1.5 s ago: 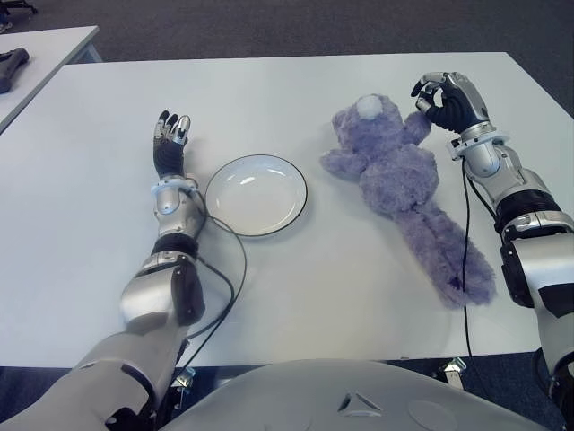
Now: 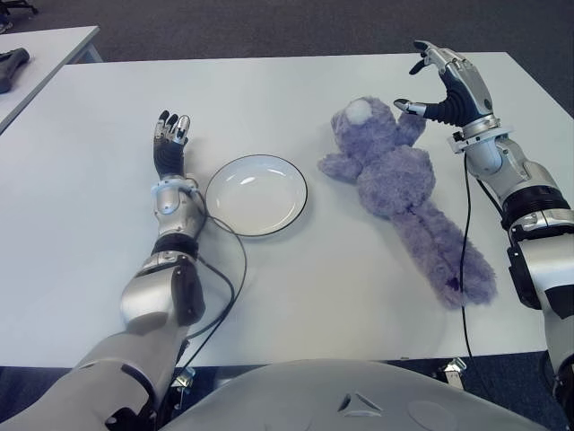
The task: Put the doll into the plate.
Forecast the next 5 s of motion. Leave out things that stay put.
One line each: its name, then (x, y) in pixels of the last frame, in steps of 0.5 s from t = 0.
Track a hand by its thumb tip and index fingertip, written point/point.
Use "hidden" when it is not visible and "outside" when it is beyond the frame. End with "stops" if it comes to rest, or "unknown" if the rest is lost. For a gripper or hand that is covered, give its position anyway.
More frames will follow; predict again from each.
purple plush doll: (404, 193) (404, 193) (404, 193) (404, 193) (404, 193) (402, 194) (400, 193) (397, 193) (395, 192) (393, 197) (392, 216)
right robot hand: (395, 102)/(414, 43) (386, 109)/(400, 51) (377, 116)/(386, 60) (369, 124)/(373, 69) (363, 131)/(364, 80) (357, 133)/(355, 85) (352, 135)/(347, 88) (348, 136)/(340, 91) (345, 136)/(335, 92) (338, 146)/(327, 107) (336, 163)/(326, 124)

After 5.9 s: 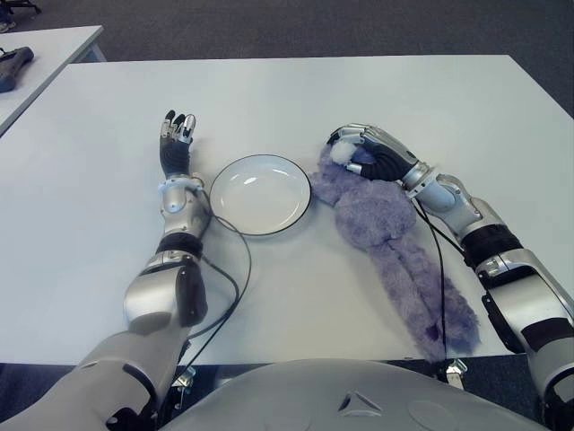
purple plush doll: (385, 230) (383, 237) (378, 241) (373, 228) (366, 208) (361, 179) (360, 162) (355, 152) (338, 134) (318, 127) (296, 132)
right robot hand: (344, 165)/(328, 143) (349, 168)/(332, 145) (353, 170)/(335, 146) (359, 154)/(341, 130) (362, 133)/(345, 108) (364, 101)/(347, 73) (367, 79)/(350, 52) (360, 68)/(343, 43) (341, 46)/(325, 20) (317, 35)/(300, 6) (287, 39)/(269, 7)

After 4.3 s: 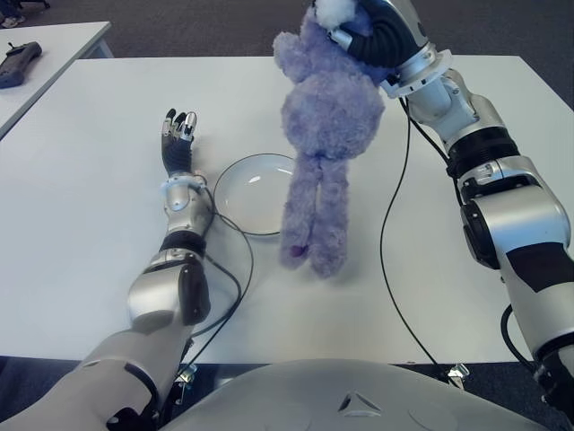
purple plush doll: (327, 125) (305, 130) (285, 134) (276, 143) (268, 159) (267, 186) (269, 206) (268, 218) (265, 221) stops
left robot hand: (193, 113)/(173, 110) (195, 112)/(175, 109) (197, 111)/(176, 108) (199, 112)/(177, 107) (201, 112)/(179, 107) (202, 112)/(180, 107) (203, 112)/(180, 107) stops
right robot hand: (329, 33)/(313, 6) (299, 38)/(282, 7) (273, 41)/(254, 7) (259, 49)/(241, 14) (246, 64)/(229, 28) (246, 92)/(230, 60) (251, 117)/(238, 89) (256, 131)/(245, 106) (260, 136)/(250, 113) (263, 141)/(255, 118) (263, 147)/(253, 122)

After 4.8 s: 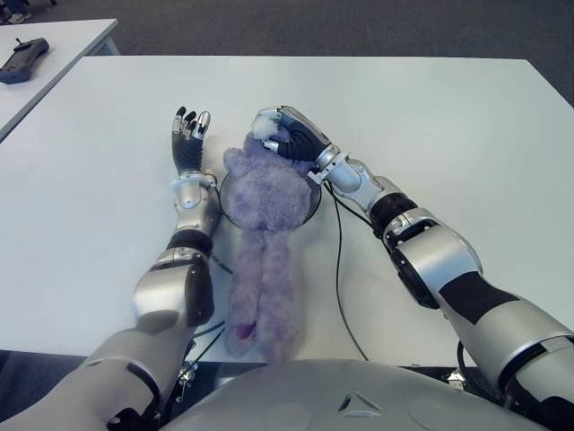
right robot hand: (264, 143)/(256, 120) (263, 154)/(250, 123) (262, 165)/(244, 126) (261, 176)/(239, 129) (261, 176)/(239, 130) (263, 175)/(240, 129) (270, 170)/(245, 120) (276, 164)/(249, 110) (279, 157)/(252, 98) (281, 149)/(255, 86) (285, 141)/(260, 75)

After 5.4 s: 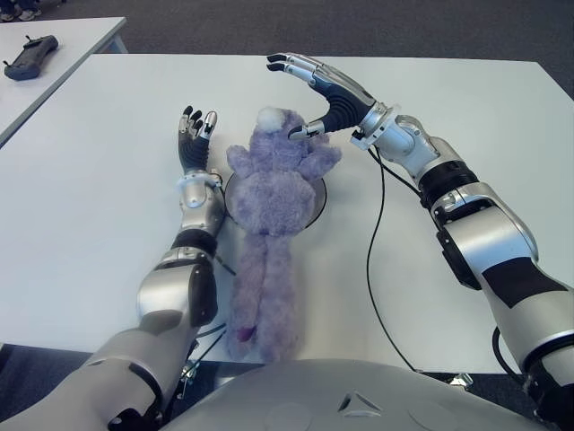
left robot hand: (213, 112)/(190, 107) (213, 112)/(190, 107) (213, 112)/(190, 107) (213, 112)/(190, 107) (213, 112)/(190, 106) (212, 112)/(189, 106) (211, 112)/(188, 106) (210, 112)/(186, 107) (205, 112)/(183, 107) (201, 112)/(179, 107) (199, 113)/(176, 108)
right robot hand: (289, 135)/(267, 66) (302, 116)/(286, 45) (323, 85)/(321, 25) (337, 66)/(349, 22) (337, 69)/(357, 31) (329, 88)/(352, 61) (326, 107)/(347, 89) (324, 119)/(344, 105) (331, 116)/(350, 105) (337, 115)/(354, 104) (337, 118)/(356, 104)

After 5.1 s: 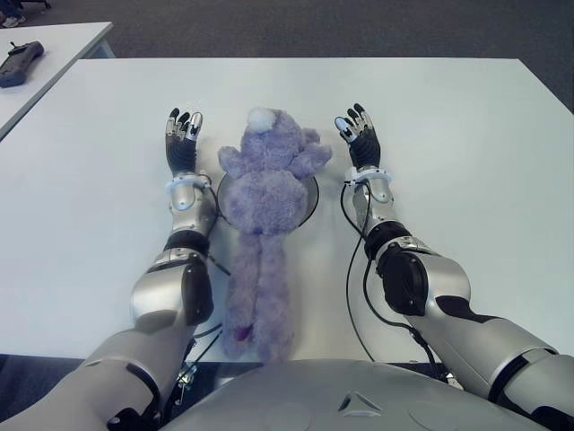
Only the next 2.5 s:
left robot hand: (198, 113)/(176, 109) (206, 120)/(174, 110) (210, 126)/(174, 110) stops
right robot hand: (336, 119)/(356, 104) (318, 136)/(346, 109) (309, 142)/(334, 111) (308, 143)/(331, 112) stops

